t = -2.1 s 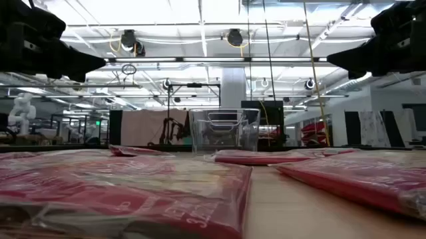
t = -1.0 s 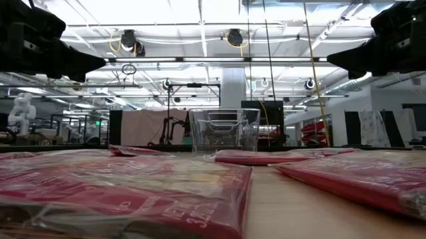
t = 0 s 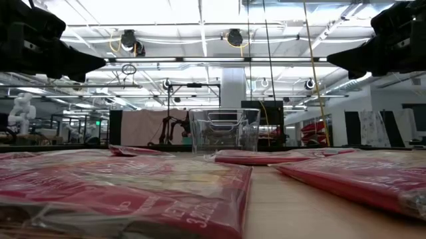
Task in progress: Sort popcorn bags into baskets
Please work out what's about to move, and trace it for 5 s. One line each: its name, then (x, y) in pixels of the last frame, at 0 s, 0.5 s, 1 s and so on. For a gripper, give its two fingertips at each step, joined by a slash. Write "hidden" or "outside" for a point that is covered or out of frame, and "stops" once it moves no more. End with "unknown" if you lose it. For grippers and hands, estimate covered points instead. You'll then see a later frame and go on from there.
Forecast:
robot's left gripper: (105, 63)/(103, 63) (105, 63)/(103, 62) (105, 63)/(103, 63) (105, 63)/(103, 62) (105, 63)/(103, 63) (105, 64)/(103, 63) (105, 63)/(103, 62) (105, 62)/(103, 61) (105, 62)/(103, 61) (105, 49)/(103, 47) outside
robot's right gripper: (330, 70)/(330, 70) (330, 70)/(330, 70) (330, 70)/(330, 70) (330, 70)/(330, 70) (330, 70)/(330, 70) (330, 70)/(330, 70) (328, 60)/(328, 60) (318, 11)/(318, 11) outside (303, 42)/(303, 42) (326, 86)/(326, 86)

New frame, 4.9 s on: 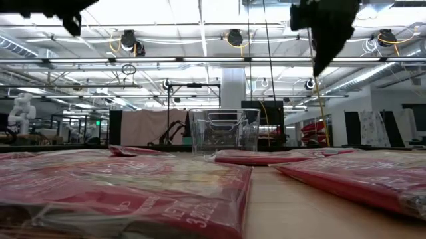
red popcorn bag: (319, 153) (319, 153) (319, 153) (319, 153) (318, 150) (317, 145) (311, 153) (309, 153) (301, 153) (302, 146) (306, 137)
robot's left gripper: outside outside (163, 28)/(162, 26) (181, 21)/(181, 19) (188, 21)/(187, 19) (197, 15)/(196, 12) (221, 28)/(219, 22) (221, 29)/(219, 22) (220, 32)/(218, 25) (226, 29)/(224, 24) (263, 60)/(267, 61)
robot's right gripper: (318, 76)/(318, 76) (353, 124)/(352, 123) (347, 138)/(345, 130) (354, 153)/(354, 145) (351, 161)/(351, 160) (324, 129)/(324, 129) (334, 133)/(334, 132) (347, 157)/(331, 145) (333, 158)/(333, 157) (314, 122)/(314, 122) (315, 116)/(315, 116)

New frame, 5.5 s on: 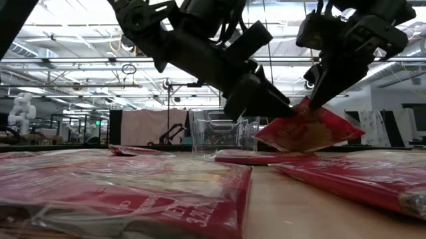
red popcorn bag: (310, 128) (301, 122) (293, 116) (268, 53) (244, 25) (232, 45) (232, 78) (224, 96) (226, 90) (228, 86) (226, 90)
robot's left gripper: (287, 101)/(291, 113) (289, 106)/(288, 115) (284, 108)/(285, 110) (260, 32)/(260, 31) (236, 10)/(237, 9) (226, 33)/(226, 32) (226, 67)/(226, 67) (224, 84)/(225, 84) (226, 76)/(226, 75) (228, 72)/(228, 71) (220, 74)/(221, 69)
robot's right gripper: (312, 107)/(312, 107) (299, 93)/(299, 93) (288, 67)/(288, 68) (293, 44)/(295, 46) (301, 80)/(301, 82) (308, 73)/(307, 78) (293, 63)/(297, 64) (275, 57)/(279, 58) (252, 79)/(257, 81) (244, 76)/(246, 77) (237, 75)/(237, 75)

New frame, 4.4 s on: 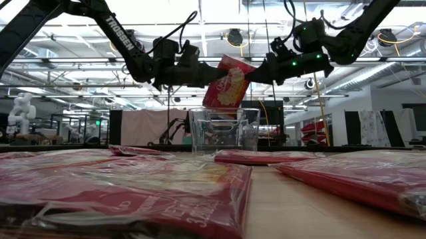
red popcorn bag: (228, 85) (226, 89) (223, 101) (221, 115) (222, 121) (223, 123) (224, 125) stops
robot's left gripper: (228, 72)/(228, 71) (224, 74)/(224, 71) (196, 81)/(202, 75) (199, 84)/(203, 79) (195, 86)/(198, 83) (192, 76)/(194, 73) (194, 73)/(196, 70) (194, 73)/(196, 70) (199, 71)/(200, 68) (194, 79)/(196, 76) (182, 84)/(183, 78)
robot's right gripper: (244, 76)/(247, 79) (238, 73)/(239, 73) (234, 84)/(234, 84) (229, 99)/(229, 99) (232, 107)/(232, 107) (233, 108)/(234, 108) (232, 102)/(234, 102) (229, 89)/(232, 90) (228, 70)/(229, 72) (244, 66)/(245, 71) (266, 87)/(266, 93)

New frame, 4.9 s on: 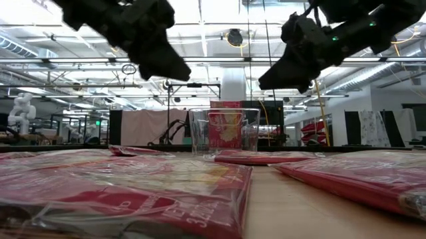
red popcorn bag: (264, 157) (264, 157) (264, 157) (262, 157) (245, 144) (228, 131) (222, 118) (222, 92) (223, 44) (227, 20) (229, 1)
robot's left gripper: (188, 79)/(188, 73) (172, 92)/(173, 87) (184, 80)/(186, 76) (187, 82)/(189, 77) (187, 80)/(189, 75) (203, 62)/(203, 56) (208, 93)/(209, 82) (224, 86)/(223, 82) (214, 18)/(214, 17) outside outside
robot's right gripper: (260, 82)/(261, 87) (292, 122)/(292, 125) (311, 146)/(311, 151) (318, 147)/(315, 153) (312, 158)/(311, 158) (261, 101)/(261, 101) (244, 74)/(244, 74) (235, 60)/(235, 60) (247, 32)/(248, 34) (231, 19)/(232, 30) (229, 22)/(229, 23)

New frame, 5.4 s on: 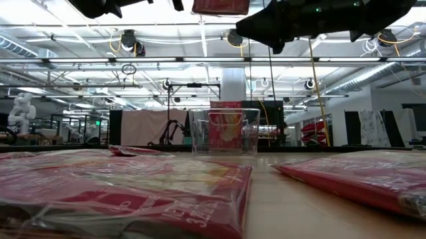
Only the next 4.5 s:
red popcorn bag: (222, 0) (226, 0) (227, 0) (226, 6) (225, 15) (224, 25) (225, 35) (225, 46) (225, 76) (224, 104)
robot's left gripper: outside outside outside outside outside (226, 9)/(226, 4) (224, 3)/(224, 2) (219, 31)/(219, 31) (227, 68)/(227, 68) (226, 93)/(226, 93)
robot's right gripper: (237, 25)/(237, 30) (236, 4)/(236, 16) (236, 10)/(236, 11) (237, 29)/(237, 29) (239, 42)/(239, 43) (239, 45)/(239, 46) (243, 46)/(244, 49) (264, 55)/(267, 59) (268, 60)/(270, 63) (269, 61)/(271, 64)

